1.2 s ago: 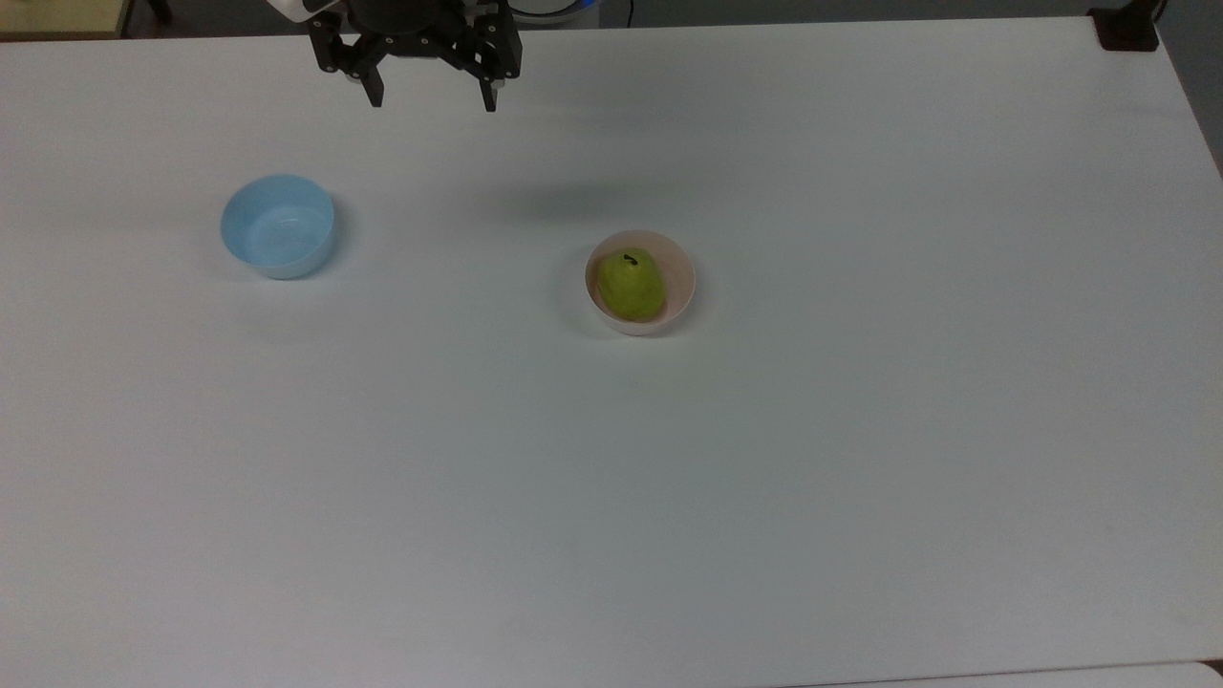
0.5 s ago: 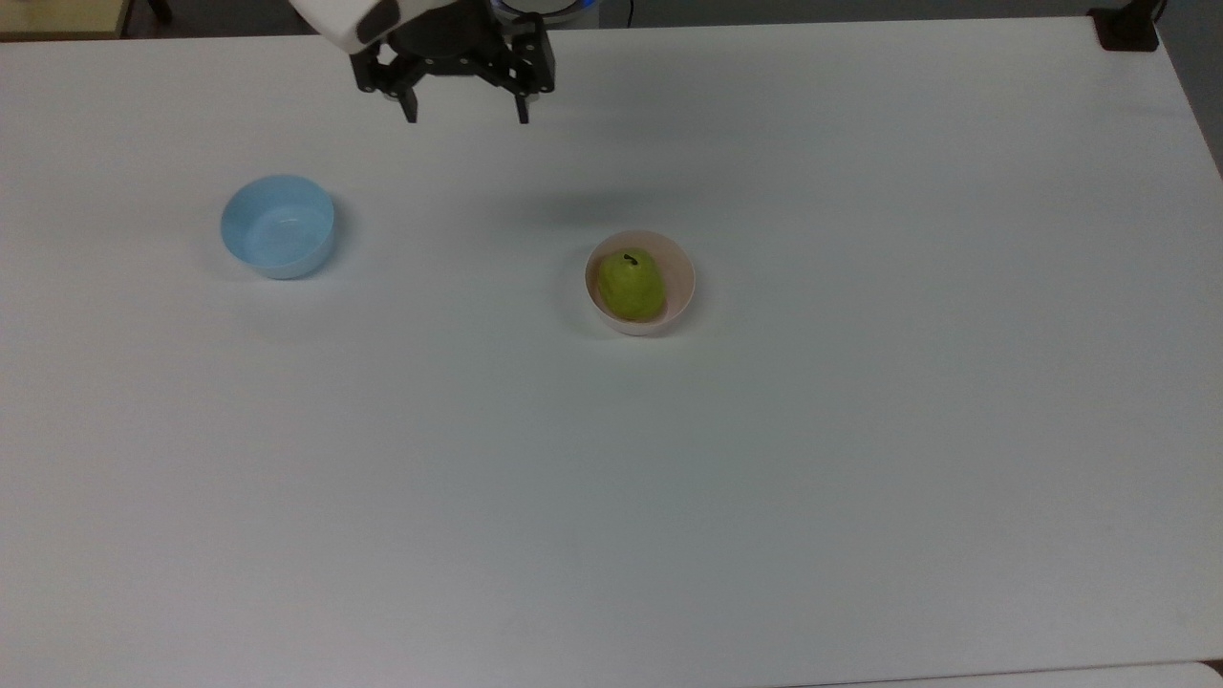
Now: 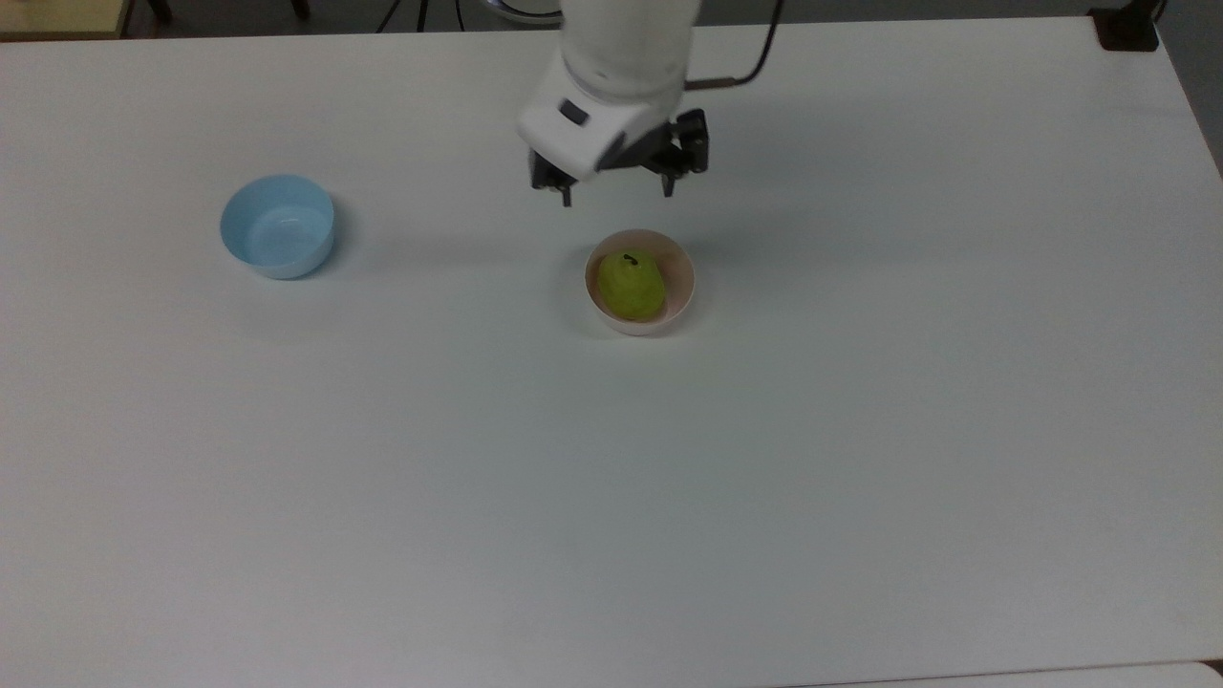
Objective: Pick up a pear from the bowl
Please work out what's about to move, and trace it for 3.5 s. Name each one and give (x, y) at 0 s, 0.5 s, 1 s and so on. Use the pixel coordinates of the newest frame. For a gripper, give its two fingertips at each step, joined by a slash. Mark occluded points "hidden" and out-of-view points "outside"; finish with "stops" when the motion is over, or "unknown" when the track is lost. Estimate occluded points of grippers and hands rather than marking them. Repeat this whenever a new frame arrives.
green pear: (631, 285) (631, 285) (632, 287) (630, 284) (584, 256) (500, 235) (458, 272) (473, 307)
black robot gripper: (568, 206)/(669, 195) (587, 257)/(679, 246) (594, 282)/(672, 274) (600, 278)/(664, 272) (550, 249)/(616, 242) (466, 229)/(536, 226) (426, 264)/(491, 262) (428, 289)/(514, 287)

